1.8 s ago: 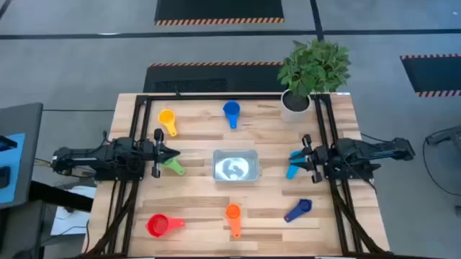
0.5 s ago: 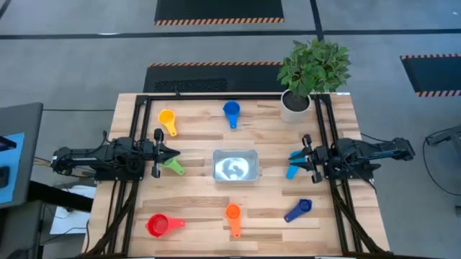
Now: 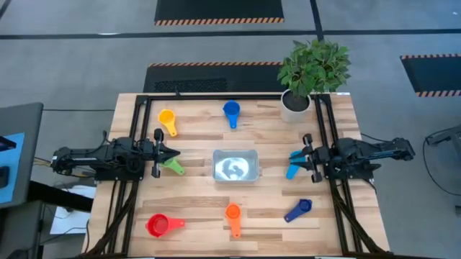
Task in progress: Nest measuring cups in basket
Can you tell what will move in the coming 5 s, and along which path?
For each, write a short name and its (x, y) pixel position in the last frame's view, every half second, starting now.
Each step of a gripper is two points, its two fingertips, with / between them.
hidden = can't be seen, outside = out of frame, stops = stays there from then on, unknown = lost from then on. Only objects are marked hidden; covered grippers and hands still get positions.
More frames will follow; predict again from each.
robot's left gripper: (180, 153)/(180, 153) (180, 145)/(180, 145) (177, 136)/(177, 136) (178, 126)/(181, 130) (173, 115)/(178, 118) (169, 119)/(174, 121) (177, 129)/(182, 131) (177, 158)/(181, 163) (168, 190)/(170, 196) (160, 141)/(165, 145) (153, 114)/(159, 116)
robot's right gripper: (291, 163)/(290, 158) (297, 157)/(295, 152) (290, 150)/(290, 145) (283, 149)/(282, 145) (279, 141)/(279, 138) (277, 138)/(278, 135) (270, 140)/(271, 137) (266, 147)/(267, 144) stops

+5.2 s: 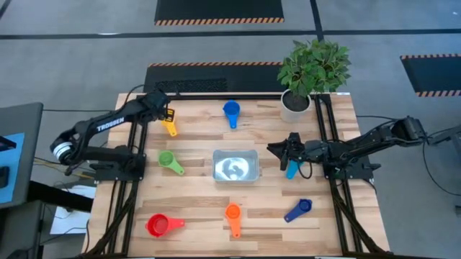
yellow measuring cup: (168, 121) (168, 121) (171, 121) (171, 121) (170, 154) (184, 181) (182, 208) (175, 233) (168, 235) (164, 235) (164, 231)
robot's left gripper: (153, 110)/(159, 112) (157, 115)/(163, 116) (159, 117)/(160, 117) (161, 117)/(161, 117) (163, 151)/(163, 151) (177, 173)/(177, 173) (173, 206)/(173, 206) (165, 226)/(165, 226) (158, 224)/(158, 224) (151, 226)/(151, 226) (151, 219)/(155, 220)
robot's right gripper: (267, 148)/(268, 145) (266, 150)/(268, 147) (267, 150)/(268, 147) (267, 150)/(268, 147) (266, 151)/(268, 148) (267, 164)/(268, 160) (267, 164)/(268, 160) (267, 162)/(268, 158) stops

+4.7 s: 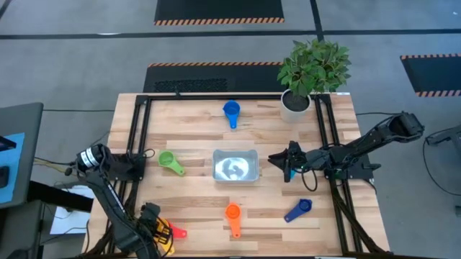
yellow measuring cup: (163, 235) (165, 228) (165, 226) (164, 224) (165, 224) hidden hidden (171, 222) (169, 217) (175, 212) (181, 207)
robot's left gripper: (152, 224)/(152, 224) (146, 222)/(154, 223) (148, 235)/(156, 238) (145, 241)/(153, 246) (156, 254)/outside (169, 244)/(175, 251) (165, 228)/(170, 234) (153, 209)/(157, 211) (156, 207)/(158, 209) (168, 199)/(168, 200) (181, 190)/(181, 191)

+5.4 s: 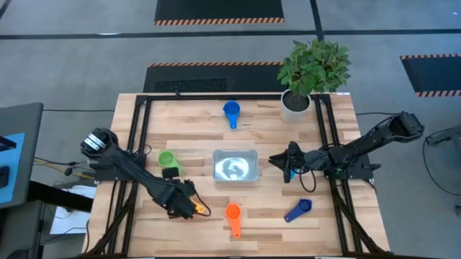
robot's left gripper: (177, 188)/(178, 195) (159, 150)/(166, 154) (172, 133)/(178, 136) (190, 125)/(196, 128) (186, 180)/(189, 186) (178, 187)/(181, 193) (175, 191)/(177, 196) (177, 188)/(177, 189) stops
robot's right gripper: (268, 161)/(269, 157) (268, 161)/(269, 157) (268, 159)/(269, 156) (267, 153)/(269, 150) (262, 160)/(264, 156) (256, 161)/(258, 158) stops

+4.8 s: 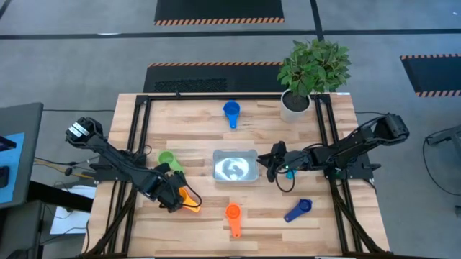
yellow measuring cup: (183, 200) (183, 200) (185, 198) (188, 198) (187, 207) (189, 214) (199, 208) (206, 197) (208, 198) (215, 186) (223, 174)
red measuring cup: (183, 201) (183, 200) (185, 198) (186, 196) (186, 202) (189, 205) (199, 200) (197, 191) stops
robot's left gripper: (177, 188)/(178, 189) (177, 186)/(179, 190) (178, 187)/(178, 188) (180, 186)/(180, 186) (179, 194)/(180, 194) (185, 201)/(185, 201) (195, 194)/(195, 194) (199, 186)/(199, 186) (202, 186)/(202, 186) (206, 186)/(206, 186) (197, 180)/(198, 183)
robot's right gripper: (256, 160)/(258, 157) (257, 161)/(259, 157) (257, 161)/(259, 158) (257, 161)/(259, 158) (257, 164)/(258, 160) (257, 164)/(258, 160) (251, 178)/(251, 174) (228, 202)/(226, 195) (225, 206)/(224, 200) (225, 203)/(225, 203) (228, 185)/(228, 185)

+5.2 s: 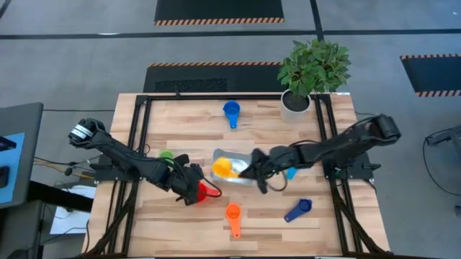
yellow measuring cup: (225, 169) (250, 148) (258, 143) (261, 141) (253, 140) (249, 138) (243, 143) (243, 147) (238, 137) (219, 125) (202, 125)
robot's left gripper: (198, 178)/(199, 182) (201, 179)/(201, 183) (194, 194)/(194, 194) (191, 208)/(191, 208) (204, 176)/(204, 176) (216, 157)/(217, 161) (224, 141)/(227, 146) (235, 137)/(236, 142) (234, 128)/(234, 128) (210, 114)/(210, 114) (187, 127)/(187, 127)
robot's right gripper: (240, 176)/(240, 175) (264, 156)/(264, 156) (268, 150)/(268, 150) (269, 152)/(269, 152) (264, 148)/(264, 147) (260, 150)/(260, 150) (256, 155)/(256, 155) (256, 159)/(256, 159) (256, 158)/(256, 154) (260, 156)/(263, 149) (261, 158)/(263, 152)

